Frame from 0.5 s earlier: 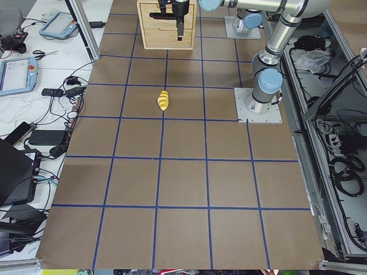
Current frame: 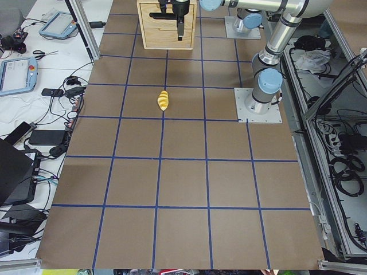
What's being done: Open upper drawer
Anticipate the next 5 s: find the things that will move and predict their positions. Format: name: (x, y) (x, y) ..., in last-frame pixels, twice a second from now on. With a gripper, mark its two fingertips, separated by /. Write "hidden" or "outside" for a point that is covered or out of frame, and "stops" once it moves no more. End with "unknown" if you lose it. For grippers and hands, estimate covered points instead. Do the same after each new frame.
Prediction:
wooden drawer with black handle: (166, 14) (166, 14) (166, 14) (166, 14) (166, 14) (166, 14) (166, 14) (166, 14) (166, 18) (166, 22) (166, 27)
gripper: (180, 41)/(180, 38) (180, 41)/(180, 38) (180, 41)/(180, 38) (179, 41)/(179, 38) (177, 41)/(177, 38) (174, 38)/(174, 35) (171, 35)/(171, 32) (167, 31)/(167, 29) (165, 39)/(165, 37) (163, 47)/(163, 45) (162, 54)/(162, 52)

